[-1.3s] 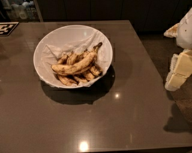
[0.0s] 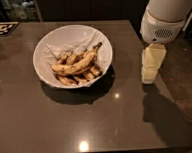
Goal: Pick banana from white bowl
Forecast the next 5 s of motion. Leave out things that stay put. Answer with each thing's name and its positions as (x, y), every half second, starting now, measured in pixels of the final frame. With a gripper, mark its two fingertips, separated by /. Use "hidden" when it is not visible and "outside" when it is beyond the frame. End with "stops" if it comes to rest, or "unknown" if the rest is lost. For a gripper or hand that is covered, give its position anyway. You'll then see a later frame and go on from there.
robot gripper with yellow fingers: (147, 82)/(141, 32) (136, 80)/(131, 31) (116, 76)/(112, 29) (107, 76)/(104, 30) (97, 78)/(93, 33) (88, 78)/(83, 38) (85, 73)/(79, 42) (84, 76)/(78, 50) (83, 76)/(77, 57) (82, 76)/(77, 63) (82, 76)/(78, 65)

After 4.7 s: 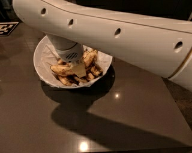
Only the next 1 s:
brown-spotted banana: (78, 66) (82, 65) (92, 60)
robot gripper with yellow fingers: (82, 76)/(78, 65) (87, 76)/(83, 63) (100, 73)/(97, 60)

